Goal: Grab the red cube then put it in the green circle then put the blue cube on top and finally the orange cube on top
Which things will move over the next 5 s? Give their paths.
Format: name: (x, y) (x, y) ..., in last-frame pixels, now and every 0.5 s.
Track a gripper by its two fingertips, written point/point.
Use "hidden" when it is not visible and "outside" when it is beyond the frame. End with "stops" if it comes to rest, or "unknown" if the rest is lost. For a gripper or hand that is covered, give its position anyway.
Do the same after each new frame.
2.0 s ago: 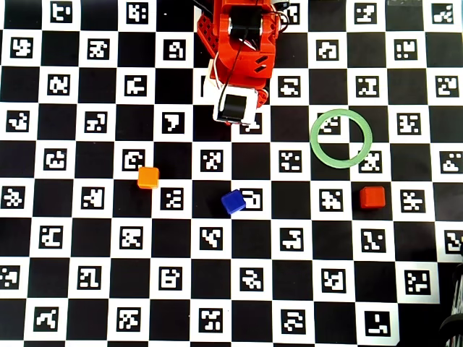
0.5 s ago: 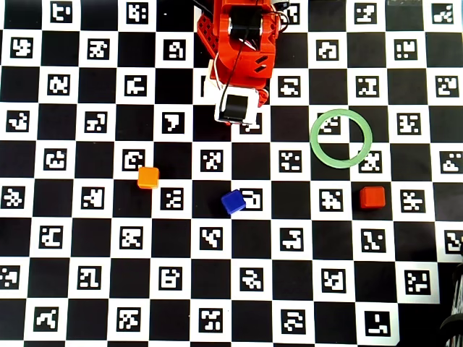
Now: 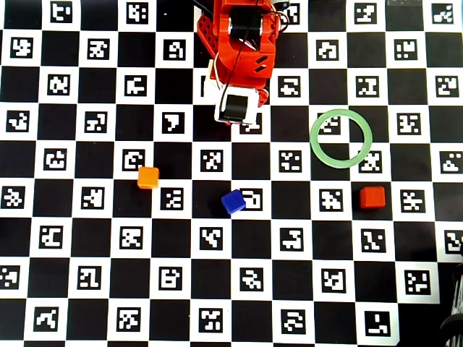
red robot gripper: (231, 123)/(227, 123) (231, 123)/(227, 123) (232, 121)/(228, 121) (240, 127)/(236, 122) (273, 146)/(264, 120) (313, 168)/(299, 116) (341, 185)/(331, 127) (375, 196)/(365, 142) (390, 219)/(376, 168) (383, 227)/(372, 179) (380, 230)/(369, 184)

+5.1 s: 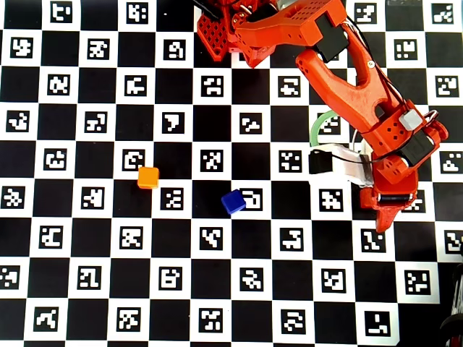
red cube: (373, 197) (373, 198) (373, 199) (373, 200) (355, 194) (332, 145) (338, 140) (344, 134) (349, 129) stops
red robot gripper: (380, 231)/(369, 185) (378, 224)/(369, 186) (376, 217)/(370, 187) (374, 210)/(370, 189) (358, 205)/(352, 183) (334, 156)/(331, 134) (340, 151)/(336, 128) (345, 146)/(342, 123) (350, 140)/(348, 118) stops

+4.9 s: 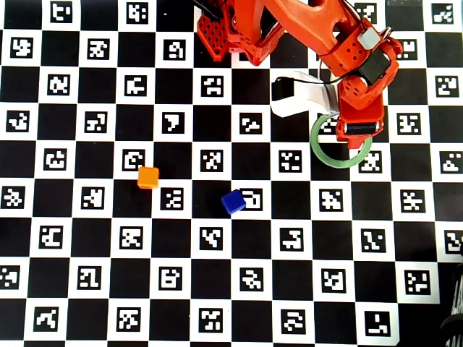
red robot gripper: (349, 142)/(347, 120) (347, 145)/(346, 124) (344, 146)/(343, 124) (344, 146)/(343, 124) (343, 147)/(343, 124) (341, 172)/(341, 124) (337, 174)/(340, 122) (337, 178)/(336, 124) (294, 192)/(296, 131) (265, 206)/(267, 149) (243, 220)/(242, 169)

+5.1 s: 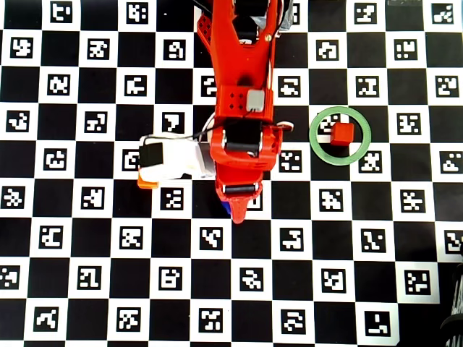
red robot gripper: (238, 223)/(237, 173) (233, 236)/(231, 185) (231, 241)/(229, 189) (234, 241)/(229, 190) (242, 242)/(229, 190) (250, 242)/(229, 191) (250, 232)/(229, 191) (239, 212)/(229, 192) (241, 202)/(234, 181) (249, 167)/(249, 145) (285, 155)/(285, 132)

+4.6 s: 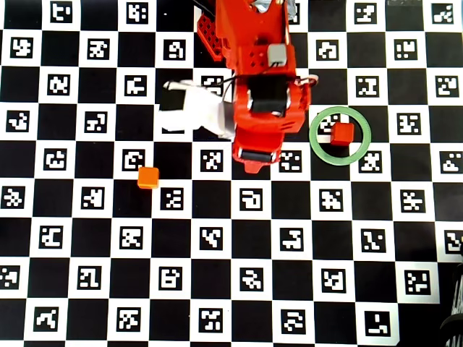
red robot gripper: (250, 160)/(252, 138) (293, 153)/(294, 131) (336, 146)/(335, 123) (356, 141)/(354, 118) (348, 139)/(346, 117) (349, 140)/(347, 117) (349, 139)/(347, 117) (348, 139)/(345, 117) (349, 143)/(345, 117) (345, 157)/(343, 118) (342, 163)/(341, 117)

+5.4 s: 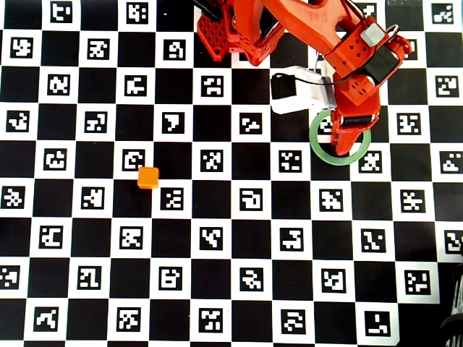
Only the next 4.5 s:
red robot gripper: (340, 154)/(338, 112) (310, 174)/(309, 123) (274, 188)/(274, 133) (230, 194)/(231, 142) (186, 199)/(189, 150) (159, 203)/(161, 157) (156, 205)/(155, 161) (153, 207)/(150, 165) (150, 210)/(149, 167) (148, 210)/(150, 167)

